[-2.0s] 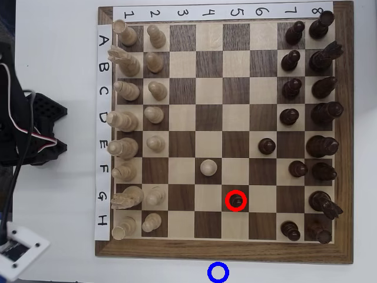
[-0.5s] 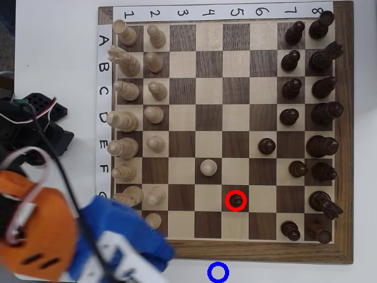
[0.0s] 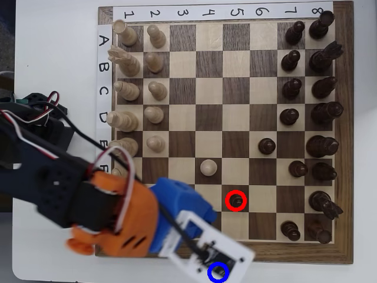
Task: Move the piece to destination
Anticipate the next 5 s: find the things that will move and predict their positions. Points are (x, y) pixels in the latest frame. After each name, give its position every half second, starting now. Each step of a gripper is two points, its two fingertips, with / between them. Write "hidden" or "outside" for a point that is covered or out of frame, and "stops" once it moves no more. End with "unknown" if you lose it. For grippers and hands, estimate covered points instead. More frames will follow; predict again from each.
gripper: (216, 219)/(216, 219) (237, 204)/(232, 214) (244, 197)/(233, 217) (251, 193)/(240, 214) (258, 195)/(248, 215) (255, 193)/(245, 213) (254, 193)/(244, 212) (258, 194)/(249, 211) (257, 195)/(253, 202) (251, 204)/(248, 209) (247, 215)/(244, 219)

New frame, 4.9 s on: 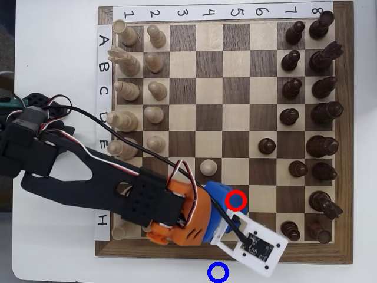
gripper: (248, 213)/(245, 217) (248, 228)/(245, 232) (240, 248)/(236, 252) (230, 266)/(226, 270) (236, 275)/(232, 279) outside (227, 275)/(224, 279) (231, 281)/outside (231, 280)/outside (230, 275)/(226, 279) (227, 270)/outside

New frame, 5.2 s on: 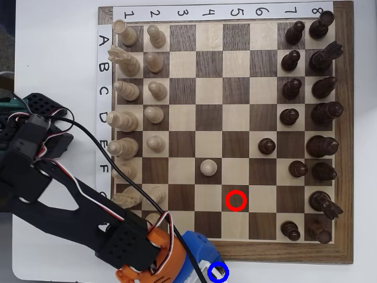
gripper: (224, 264)/outside (233, 268)/outside (171, 279)/outside outside (1, 275)/outside (12, 249)/(12, 249) (24, 237)/(24, 237) (26, 231)/(26, 231) stops

